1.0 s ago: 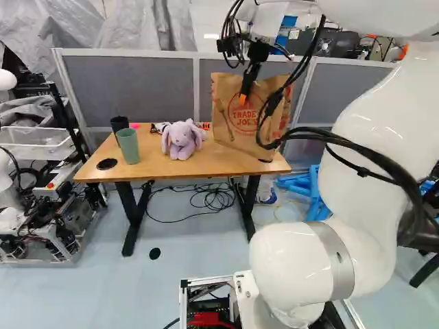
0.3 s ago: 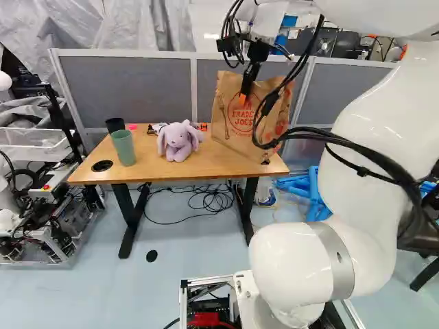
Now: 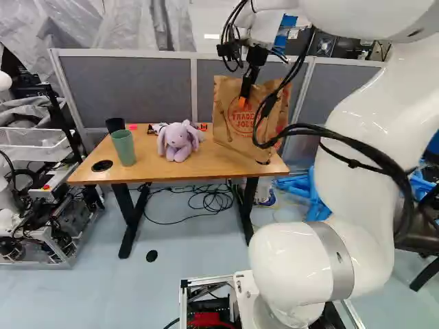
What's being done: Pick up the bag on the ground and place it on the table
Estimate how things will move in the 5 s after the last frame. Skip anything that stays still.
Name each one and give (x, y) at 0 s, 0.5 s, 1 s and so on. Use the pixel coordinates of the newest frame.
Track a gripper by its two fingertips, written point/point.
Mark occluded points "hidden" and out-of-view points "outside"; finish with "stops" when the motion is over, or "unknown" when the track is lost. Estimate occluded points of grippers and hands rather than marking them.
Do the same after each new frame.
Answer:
brown Trader Joe's paper bag: (251, 117) (251, 124) (252, 128) (253, 130) (254, 131) (254, 131) (254, 131) (254, 131) (255, 130) (258, 127) (261, 123)
robot's right gripper: (241, 110)/(241, 109) (241, 115)/(242, 115) (243, 120)/(243, 120) (241, 123)/(245, 120) (238, 120)/(250, 110) (239, 113)/(252, 103) (240, 106)/(253, 95) stops

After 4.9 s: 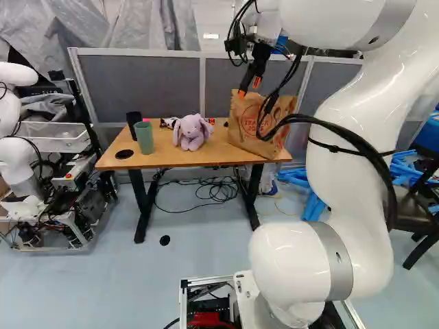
robot's right gripper: (241, 104)/(254, 92) (241, 104)/(254, 92) (240, 104)/(253, 93) (239, 107)/(253, 96) (237, 112)/(253, 100) (234, 119)/(253, 107) (231, 126)/(254, 115) (229, 134)/(254, 126) (228, 140)/(255, 135) (227, 145)/(255, 143) (227, 149)/(256, 148)

